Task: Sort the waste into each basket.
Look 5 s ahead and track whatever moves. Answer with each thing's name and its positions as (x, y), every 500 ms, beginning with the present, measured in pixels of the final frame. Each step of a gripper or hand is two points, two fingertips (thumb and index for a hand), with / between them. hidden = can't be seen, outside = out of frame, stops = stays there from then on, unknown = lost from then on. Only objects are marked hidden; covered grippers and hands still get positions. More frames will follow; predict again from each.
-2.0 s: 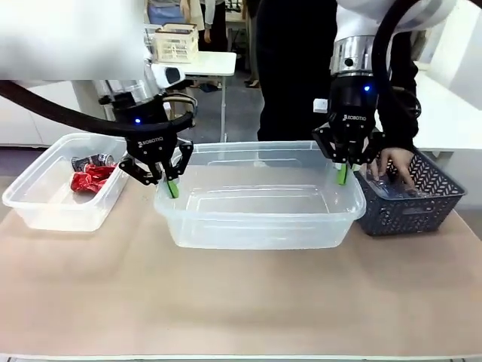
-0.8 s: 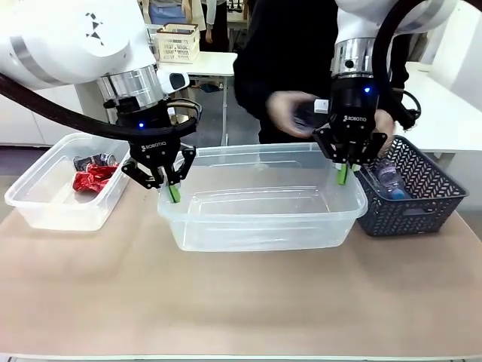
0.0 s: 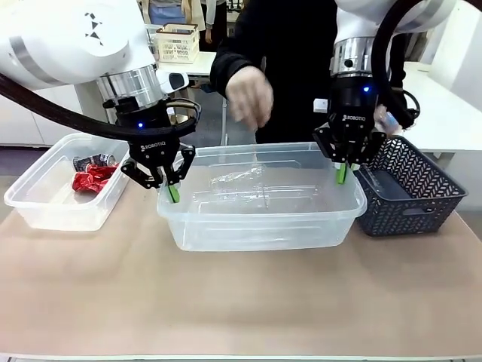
clear plastic bin: (262, 198) (262, 198) (262, 198) (262, 198) (262, 198) (262, 198) (262, 198) (259, 194) (241, 174) (229, 159) (228, 159)
clear plastic cup: (238, 189) (235, 195) (231, 196) (224, 203) (224, 203) (220, 203) (218, 203) (215, 199) (203, 179) (194, 163) (194, 164)
small bottle with blue cap and pink label: (380, 117) (267, 84) (234, 173) (225, 196) (224, 196) (222, 194) (221, 193) (218, 189) (204, 169) (195, 153) (194, 154)
large clear plastic bottle: (375, 190) (375, 190) (386, 179) (309, 117) (270, 164) (274, 176) (276, 181) (272, 178) (256, 162) (245, 149) (244, 149)
hand on the left: (264, 121)/(254, 130) (276, 69)/(282, 80) (252, 124)/(236, 148) (304, 88)/(289, 127) (272, 128)/(257, 140) (246, 122)/(245, 138) (210, 132)/(219, 143) (210, 138)/(205, 147) (193, 129)/(193, 142) (180, 122)/(185, 139) (178, 122)/(185, 140)
hand on the right: (374, 119)/(383, 132) (372, 121)/(378, 134) (378, 160)/(393, 170) (321, 87)/(324, 115) outside (294, 112)/(282, 124) (297, 119)/(280, 131) (306, 115)/(289, 145) (293, 119)/(280, 144) (285, 123)/(275, 143) (285, 122)/(274, 144)
robot's left gripper: (176, 201)/(175, 201) (176, 200)/(174, 201) (176, 200)/(174, 201) (176, 200)/(174, 201) (176, 200)/(174, 201) (176, 200)/(174, 201) (176, 200)/(174, 201) (176, 199)/(174, 199) (161, 160)/(160, 161) stops
robot's right gripper: (344, 184)/(341, 184) (343, 184)/(341, 184) (343, 184)/(341, 184) (343, 184)/(341, 184) (343, 184)/(341, 184) (343, 184)/(341, 184) (343, 184)/(341, 184) (341, 181)/(338, 181) (299, 154)/(297, 154) stops

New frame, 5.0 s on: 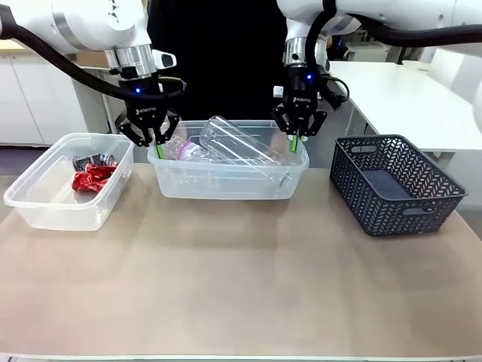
clear plastic bin: (228, 159) (227, 161) (230, 162) (229, 163) (230, 164) (229, 164) (229, 163) (220, 132) (191, 151) (167, 178) (158, 189)
clear plastic cup: (194, 164) (194, 165) (199, 167) (200, 169) (200, 170) (200, 169) (200, 168) (192, 131) (181, 141) (168, 162) (161, 170)
small bottle with blue cap and pink label: (194, 154) (195, 155) (199, 157) (200, 159) (200, 160) (200, 160) (200, 160) (201, 124) (194, 141) (183, 171) (178, 184)
large clear plastic bottle: (244, 149) (244, 151) (246, 153) (246, 155) (246, 157) (246, 157) (246, 156) (237, 128) (196, 148) (170, 177) (160, 188)
hand on the left: (178, 122)/(185, 140) (178, 121)/(185, 140) (182, 122)/(188, 141) (180, 123)/(188, 143) (181, 124)/(188, 144) (180, 124)/(188, 144) (179, 124)/(188, 144) (163, 98)/(160, 129) (179, 112)/(181, 129) (182, 130)/(181, 144) (180, 141)/(175, 154)
hand on the right: (285, 122)/(274, 144) (285, 121)/(274, 147) (286, 121)/(275, 150) (286, 122)/(274, 152) (287, 124)/(274, 154) (285, 124)/(274, 154) (284, 125)/(273, 154) (286, 109)/(274, 151) (233, 134)/(236, 171) (229, 150)/(228, 170) (269, 157)/(268, 166)
robot's left gripper: (162, 160)/(161, 161) (177, 154)/(146, 159) (179, 141)/(143, 147) (170, 135)/(132, 143) (171, 137)/(132, 145) (171, 135)/(132, 143) (145, 110)/(98, 123) (134, 151)/(81, 158) (141, 151)/(90, 159) (137, 141)/(92, 164) (106, 47)/(100, 109)
robot's right gripper: (296, 153)/(294, 153) (311, 149)/(283, 147) (318, 133)/(284, 126) (313, 143)/(279, 132) (313, 145)/(279, 134) (314, 144)/(280, 133) (343, 134)/(306, 122) (343, 134)/(306, 122) (363, 135)/(325, 120) (388, 149)/(351, 123) (425, 114)/(426, 37)

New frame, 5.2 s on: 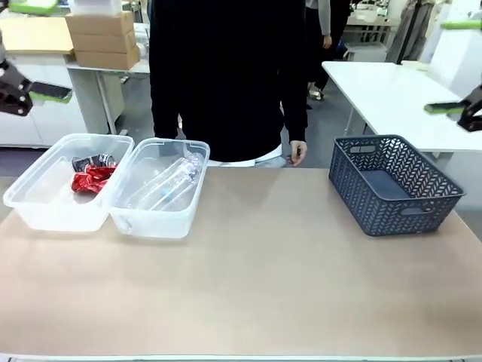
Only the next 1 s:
robot's left gripper: (56, 14)/(74, 92) (88, 38)/(90, 106) (84, 35)/(87, 104)
robot's right gripper: (428, 107)/(443, 29) (423, 107)/(433, 27) (426, 107)/(436, 27)

